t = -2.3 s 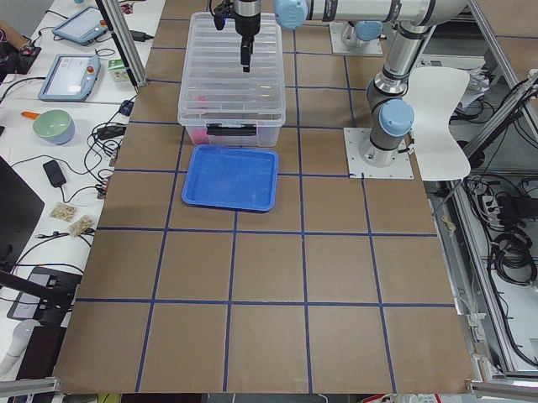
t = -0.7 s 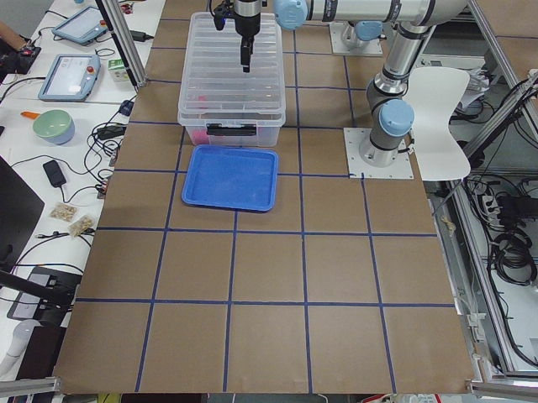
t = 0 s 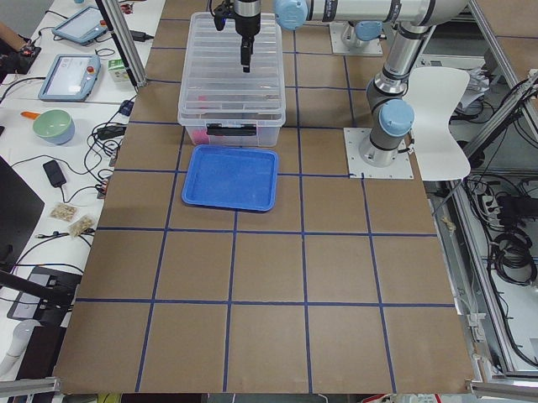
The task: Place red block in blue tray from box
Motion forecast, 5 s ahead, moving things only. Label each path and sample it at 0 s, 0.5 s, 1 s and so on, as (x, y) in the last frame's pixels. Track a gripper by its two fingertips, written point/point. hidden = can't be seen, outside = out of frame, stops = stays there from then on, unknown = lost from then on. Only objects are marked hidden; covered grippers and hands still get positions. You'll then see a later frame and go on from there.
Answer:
clear plastic lid: (233, 62) (233, 61) (233, 59) (234, 53) (235, 46) (235, 42) (235, 37) (235, 32) stops
robot's left gripper: (247, 72)/(250, 55) (247, 72)/(250, 55) (247, 72)/(250, 56) (247, 73)/(250, 56) (247, 73)/(250, 56) (246, 79)/(249, 62) (245, 85)/(248, 68) (248, 95)/(249, 78) (250, 102)/(252, 85) (249, 109)/(250, 93) (250, 111)/(251, 96)
robot's right gripper: (253, 18)/(256, 8) (252, 20)/(255, 9) (249, 13)/(252, 3) (249, 10)/outside (250, 5)/outside (250, 2)/outside outside outside outside outside outside

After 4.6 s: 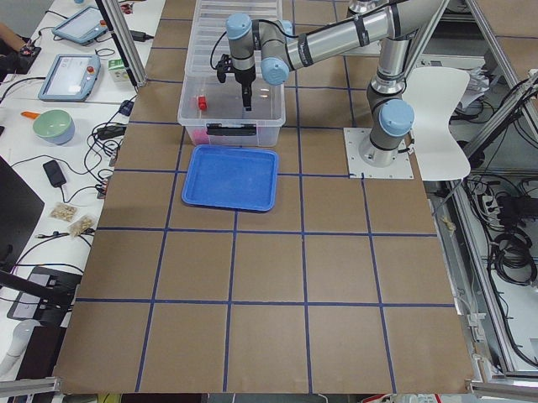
red block: hidden hidden hidden hidden hidden hidden hidden (245, 99) (242, 116) (239, 135) (235, 168)
robot's left gripper: (249, 110)/(250, 94) (250, 113)/(251, 97) (251, 119)/(252, 103) (254, 126)/(254, 110) (255, 130)/(254, 115) (256, 129)/(255, 123) (251, 123)/(251, 117) (246, 104)/(246, 98) (239, 107)/(240, 100) (239, 143)/(241, 135) (236, 176)/(238, 169)

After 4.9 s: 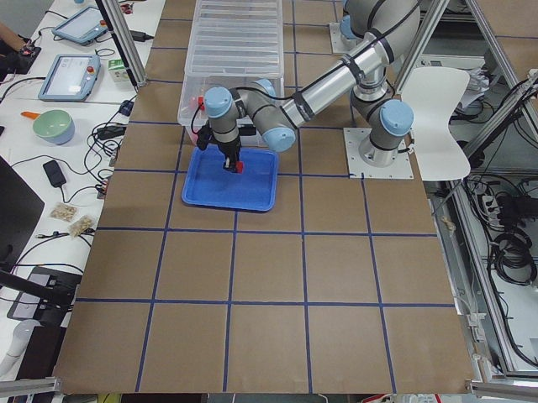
clear plastic lid: (235, 30) (235, 34) (234, 40) (234, 48) (233, 56) (233, 58) stops
red block: (235, 166) (235, 179) (235, 183) stops
robot's left gripper: (235, 172)/(237, 164) (236, 185)/(238, 178) (232, 187)/(236, 174) (232, 170)/(237, 152) (233, 132)/(239, 114) (238, 92)/(243, 74) (243, 75)/(247, 58) (246, 68)/(249, 52) (247, 64)/(250, 49) stops
robot's right gripper: outside outside outside (250, 5)/outside (249, 11)/(251, 0) (250, 14)/(252, 4) (250, 15)/(252, 5) (250, 15)/(252, 5) (252, 6)/outside outside outside

